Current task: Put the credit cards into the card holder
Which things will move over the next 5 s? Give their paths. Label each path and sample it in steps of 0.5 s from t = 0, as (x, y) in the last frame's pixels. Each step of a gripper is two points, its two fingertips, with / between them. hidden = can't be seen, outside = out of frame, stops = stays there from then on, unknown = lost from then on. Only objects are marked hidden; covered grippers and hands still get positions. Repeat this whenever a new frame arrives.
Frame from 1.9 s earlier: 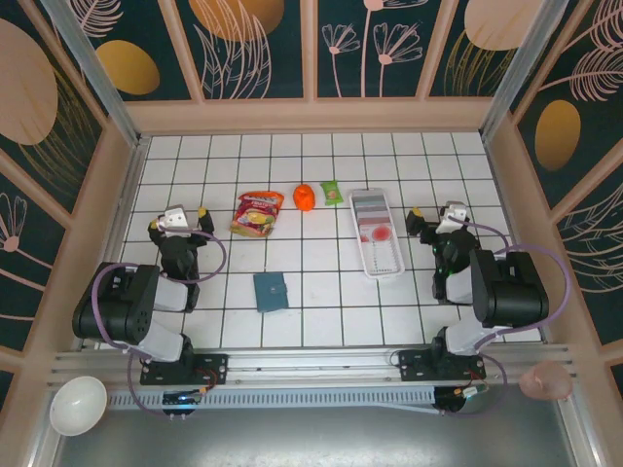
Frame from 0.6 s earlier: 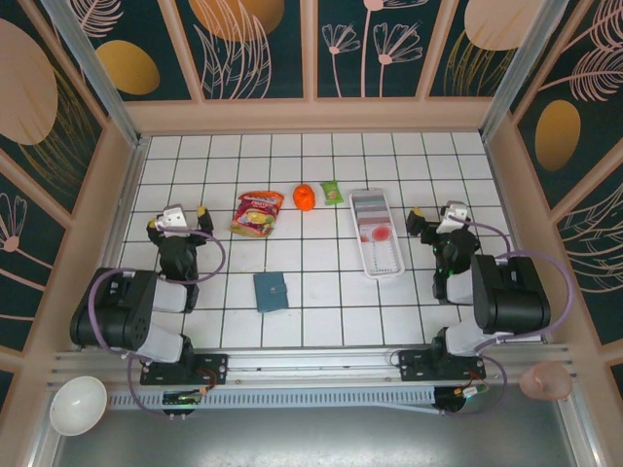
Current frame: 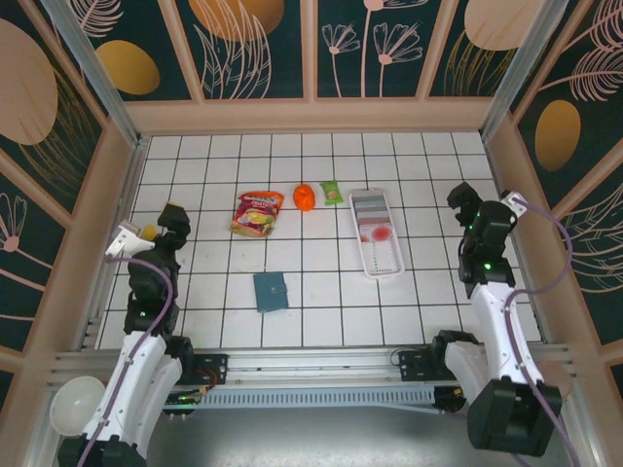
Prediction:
blue card holder: (271, 292) (271, 292) (271, 292) (271, 292) (271, 292) (279, 290) (283, 281) (286, 270) (286, 263) stops
robot's left gripper: (150, 226)/(168, 204) (211, 250)/(235, 232) (234, 267)/(250, 259) (248, 290)/(259, 285) (256, 298)/(265, 294) (267, 296)/(271, 294) (277, 283)/(277, 283) (279, 267)/(279, 267) stops
robot's right gripper: (466, 189)/(490, 214) (396, 204)/(423, 216) (323, 243)/(349, 246) (313, 251)/(338, 255) (310, 257)/(336, 261) (304, 262)/(329, 266) (302, 271)/(320, 274) (293, 259)/(306, 260) (292, 257)/(306, 257) (281, 261)/(296, 262) (280, 262)/(291, 264)

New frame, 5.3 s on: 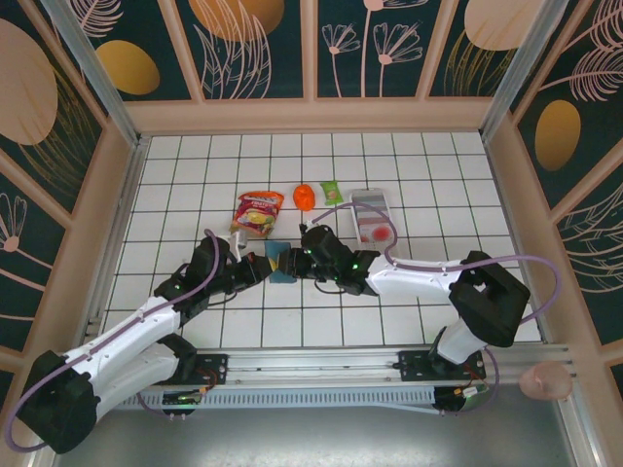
blue card holder: (281, 262) (282, 261) (285, 261) (293, 265) (301, 268) (305, 270) (305, 270) (305, 270) (305, 270) (304, 270) (298, 274)
robot's left gripper: (272, 266)/(273, 265) (273, 265)/(273, 265) (275, 264)/(276, 264) (289, 272)/(291, 271) (279, 271)/(294, 266) (276, 274)/(298, 267) (281, 273)/(303, 267) (282, 271)/(304, 266) (278, 272)/(298, 268) (274, 271)/(288, 267) (260, 278)/(276, 274)
robot's right gripper: (281, 262)/(291, 263) (293, 262)/(294, 262) (316, 260)/(317, 260) (324, 266)/(325, 266) (327, 270)/(327, 270) (317, 262)/(318, 262) (315, 261)/(315, 261) (315, 261)/(315, 261) (317, 262)/(318, 262) (331, 267)/(332, 268) (338, 270)/(339, 270)

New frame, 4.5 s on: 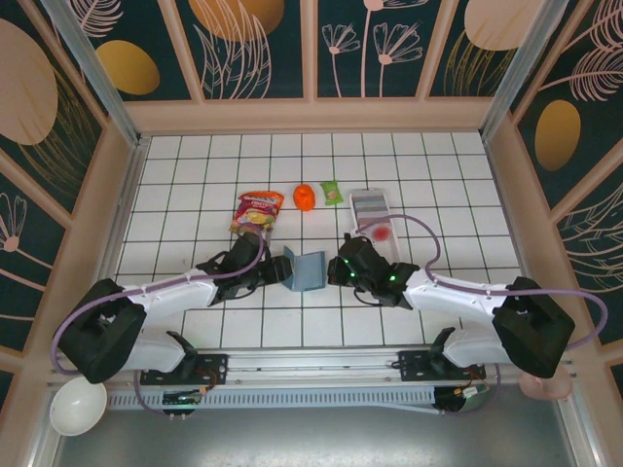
blue card holder: (304, 270) (298, 274) (294, 275) stops
robot's left gripper: (273, 271)/(288, 268) (260, 278)/(276, 274) (261, 280)/(271, 278) (261, 279)/(272, 278) (262, 281)/(272, 279) (261, 283)/(270, 281) stops
robot's right gripper: (331, 268)/(332, 268) (338, 270)/(339, 270) (332, 270)/(343, 271) (308, 248)/(317, 247) (303, 267)/(308, 266) (306, 268)/(309, 268) (304, 270)/(307, 270) (298, 275)/(301, 275) (286, 270)/(290, 270) (290, 270)/(307, 271) (295, 276)/(312, 277)

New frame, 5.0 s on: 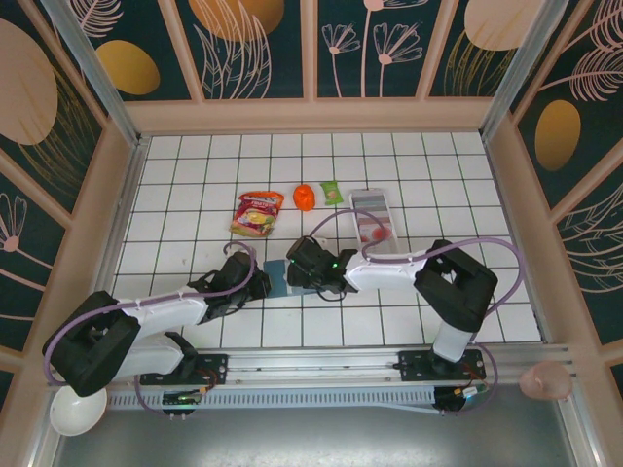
robot's left gripper: (263, 283)/(267, 283) (263, 283)/(267, 283) (264, 283)/(266, 283) (263, 283)/(266, 283) (263, 284)/(266, 283) (263, 284)/(265, 284) (253, 285)/(264, 282) (249, 272)/(261, 269) (261, 258)/(272, 255) (256, 261)/(273, 256) (251, 259)/(275, 253)
robot's right gripper: (295, 276)/(312, 277) (285, 274)/(303, 276) (279, 272)/(295, 277) (274, 267)/(286, 272) (269, 262)/(279, 268) (261, 232)/(272, 237) (295, 253)/(303, 255) (309, 249)/(325, 250) (323, 235)/(340, 236) (356, 210)/(375, 212) (359, 237)/(374, 213)

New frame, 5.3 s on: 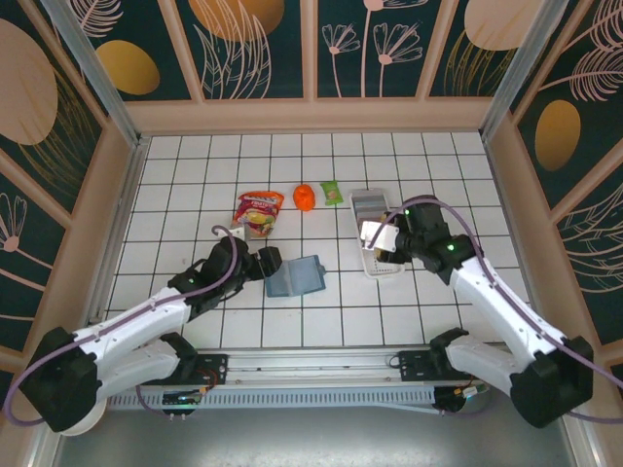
white plastic basket of cards: (376, 233) (376, 233) (376, 233) (376, 231) (376, 230) (376, 229) (376, 228) (376, 227) (376, 223) stops
robot's left gripper: (254, 259)/(276, 254) (257, 271)/(272, 268) stops
robot's right gripper: (378, 249)/(382, 224) (377, 241)/(376, 219) (373, 233)/(369, 213) (372, 229)/(369, 214) (373, 227)/(370, 215) (376, 230)/(371, 210) (376, 231)/(372, 215) (376, 226)/(373, 215) (376, 222)/(374, 216) (378, 223)/(378, 222) (371, 221)/(371, 221)

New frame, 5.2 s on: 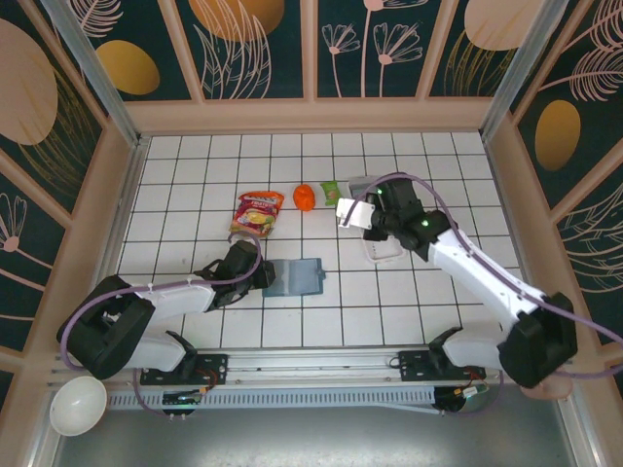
white card with red circles: hidden (317, 217) (293, 265) (297, 270) (297, 273) (297, 275) (296, 277) stops
robot's right gripper: (358, 214)/(359, 213) (322, 221)/(322, 221) (296, 265)/(297, 265) (300, 270)/(301, 270) (301, 273)/(302, 273) (298, 274)/(299, 274) (299, 277)/(299, 277) (298, 279)/(298, 279) (298, 280)/(300, 280) (294, 282)/(305, 284) (294, 281)/(307, 283)

